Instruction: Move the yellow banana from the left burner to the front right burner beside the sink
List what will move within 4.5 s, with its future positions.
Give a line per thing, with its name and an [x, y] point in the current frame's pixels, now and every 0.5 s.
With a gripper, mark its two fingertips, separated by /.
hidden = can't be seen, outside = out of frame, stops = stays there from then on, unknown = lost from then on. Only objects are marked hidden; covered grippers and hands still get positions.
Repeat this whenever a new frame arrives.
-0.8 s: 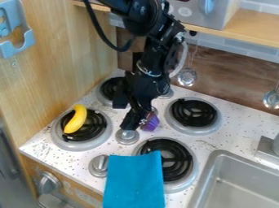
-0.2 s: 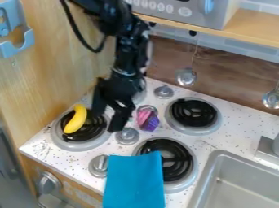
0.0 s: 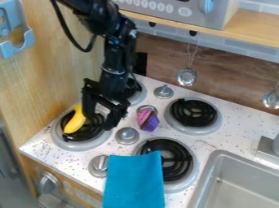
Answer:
yellow banana: [76, 119] [76, 119] [76, 119] [76, 119] [75, 119] [97, 125] [119, 131] [138, 137] [166, 138] [186, 145]
black robot gripper: [88, 116]/[107, 129] [74, 114]/[95, 126] [65, 115]/[87, 126] [65, 119]/[86, 128] [65, 124]/[84, 131] [89, 129]/[105, 138] [113, 133]/[126, 145] [133, 138]/[144, 151] [160, 141]/[172, 152] [180, 147]/[192, 158]

